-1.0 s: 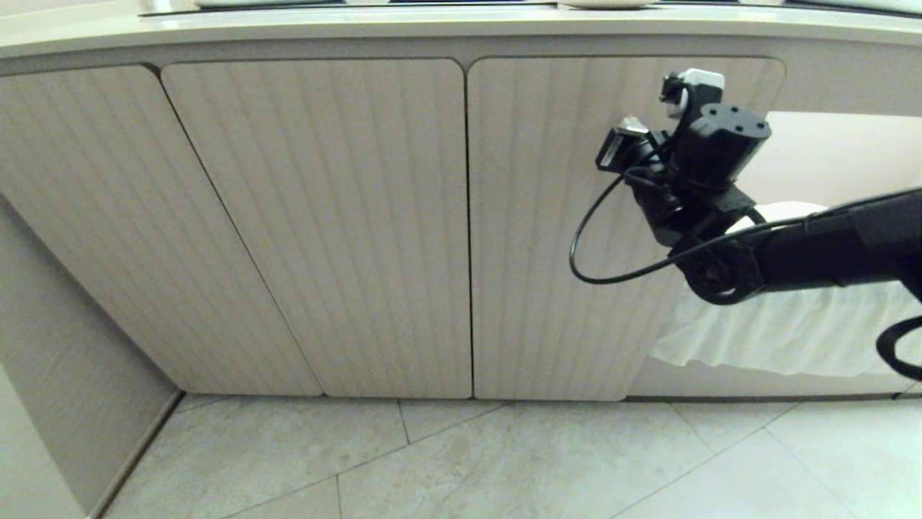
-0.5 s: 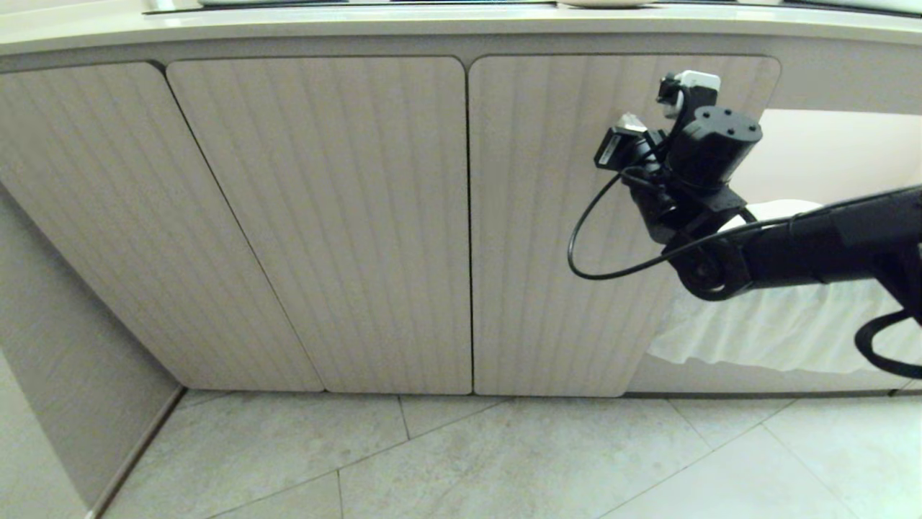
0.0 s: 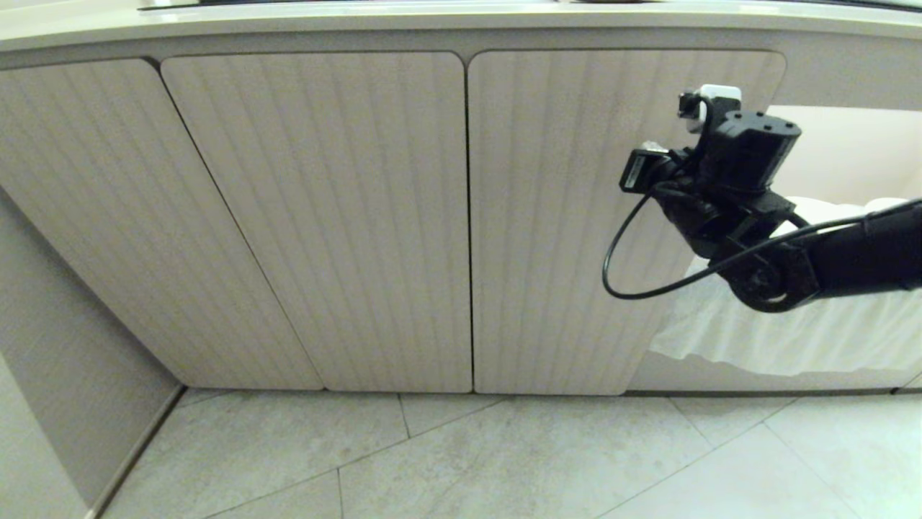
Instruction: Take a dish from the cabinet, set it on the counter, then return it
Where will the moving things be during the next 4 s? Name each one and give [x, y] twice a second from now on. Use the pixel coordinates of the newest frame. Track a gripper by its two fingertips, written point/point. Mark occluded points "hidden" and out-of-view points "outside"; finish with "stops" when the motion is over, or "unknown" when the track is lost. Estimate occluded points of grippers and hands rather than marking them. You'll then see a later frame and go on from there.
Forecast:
robot's right gripper: [644, 151]/[647, 151] [682, 184]/[685, 184] [762, 284]/[765, 283] outside outside outside outside stops

